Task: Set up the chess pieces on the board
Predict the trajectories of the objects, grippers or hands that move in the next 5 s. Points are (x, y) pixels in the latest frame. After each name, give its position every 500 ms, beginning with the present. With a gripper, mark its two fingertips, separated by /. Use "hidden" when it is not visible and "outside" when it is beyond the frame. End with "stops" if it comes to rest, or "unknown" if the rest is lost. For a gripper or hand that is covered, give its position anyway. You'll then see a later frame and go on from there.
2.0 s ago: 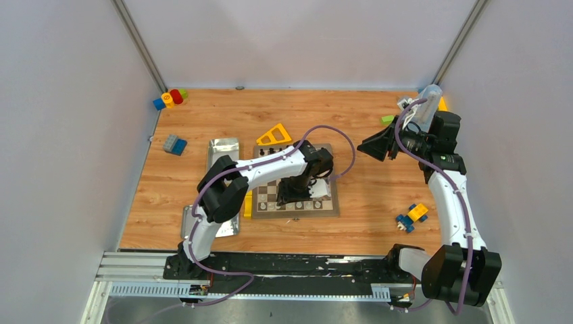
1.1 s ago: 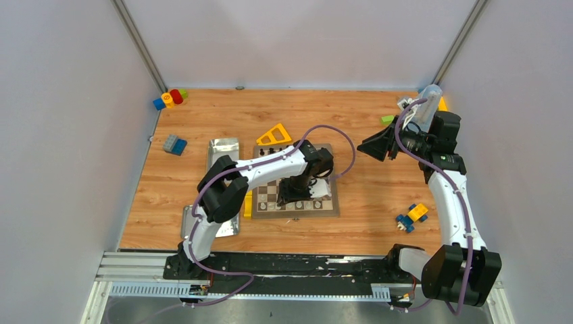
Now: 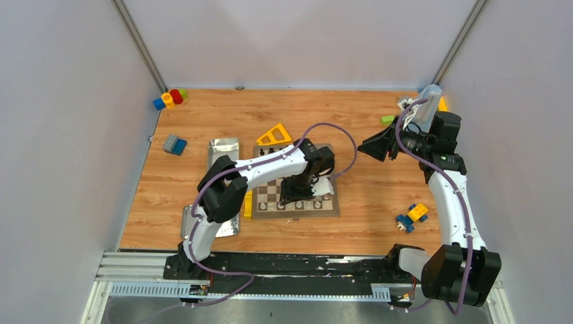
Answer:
yellow metal tin: (224, 162) (224, 162) (224, 162) (224, 162) (224, 162) (224, 162) (223, 168) (223, 174) (224, 171) (224, 166) (224, 166)
white chess pawn: hidden hidden hidden hidden (211, 178) (211, 178) (207, 179) (203, 176) (206, 166) (205, 161) hidden
white chess pawn: hidden hidden hidden hidden hidden hidden hidden (211, 171) (216, 163) (216, 159) hidden
robot's left gripper: (282, 203)/(283, 205) (282, 202)/(283, 205) (283, 198)/(284, 205) (264, 164)/(269, 175) (208, 144)/(221, 150) (203, 157)/(213, 161) (210, 165)/(211, 166) (217, 163)/(217, 163) (220, 150)/(222, 157) (207, 147)/(215, 155) (211, 168)/(218, 172)

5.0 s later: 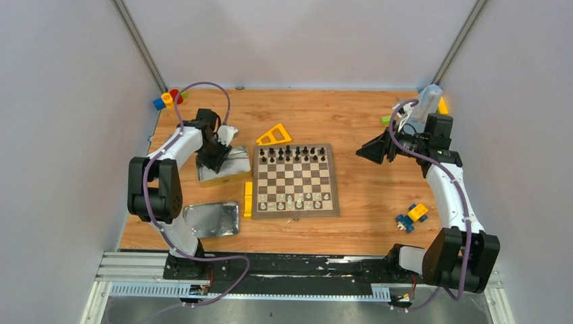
robot's left gripper: (211, 168)/(218, 172) (204, 176)/(209, 180) (195, 166)/(201, 172) (197, 158)/(205, 164) (199, 161)/(208, 164) (201, 157)/(209, 160) (203, 155)/(209, 156) (204, 154)/(206, 155) (203, 153)/(203, 153) (200, 152)/(205, 153) (204, 154)/(209, 155)

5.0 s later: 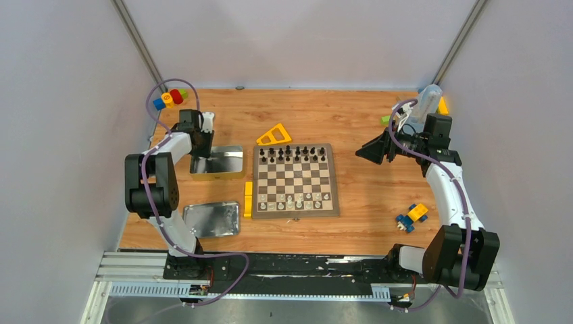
robot's left gripper: (204, 154)/(209, 155) (204, 152)/(208, 152) (205, 152)/(209, 153) (207, 151)/(208, 151) (206, 154)/(206, 154) (207, 152)/(208, 152) (237, 154)/(238, 154) (291, 167)/(291, 167) (278, 191)/(278, 191) (273, 194)/(273, 194) (272, 195)/(272, 195)

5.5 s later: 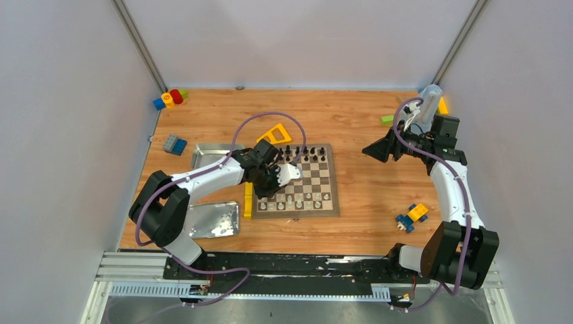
robot's left gripper: (272, 195)/(272, 197) (271, 194)/(272, 197) (270, 192)/(271, 197) (259, 172)/(262, 178) (229, 150)/(239, 156) (239, 155)/(246, 159) (235, 174)/(236, 175) (215, 182)/(220, 192) (197, 162)/(210, 168) (205, 166)/(209, 167) (200, 159)/(208, 163)

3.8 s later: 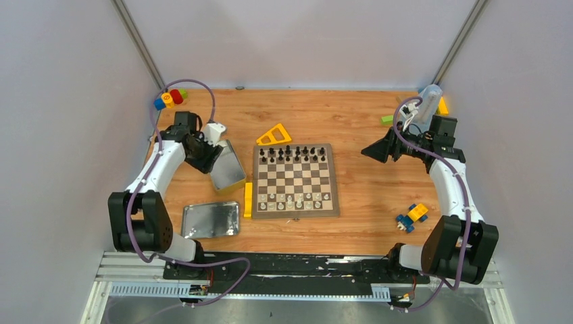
robot's left gripper: (199, 162)/(211, 170) (204, 167)/(212, 169) (202, 162)/(208, 164) (204, 150)/(210, 156) (213, 149)/(217, 158) (212, 149)/(216, 158) (212, 151)/(215, 160) (213, 150)/(214, 159) (214, 159)/(215, 166) (216, 148)/(219, 157) (216, 146)/(223, 155)

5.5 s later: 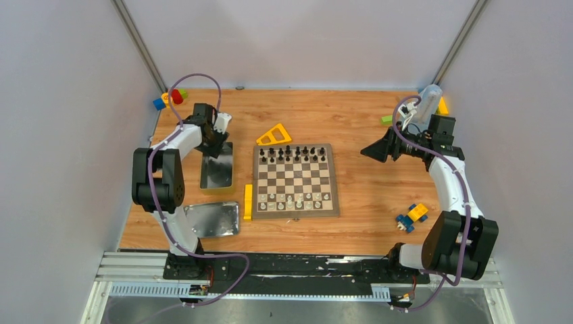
robot's left gripper: (208, 152)/(218, 157) (212, 152)/(221, 154) (210, 151)/(218, 153) (210, 151)/(216, 151) (210, 147)/(213, 147) (211, 150)/(212, 150) (219, 142)/(220, 143) (304, 168)/(305, 170) (328, 205)/(328, 206) stops

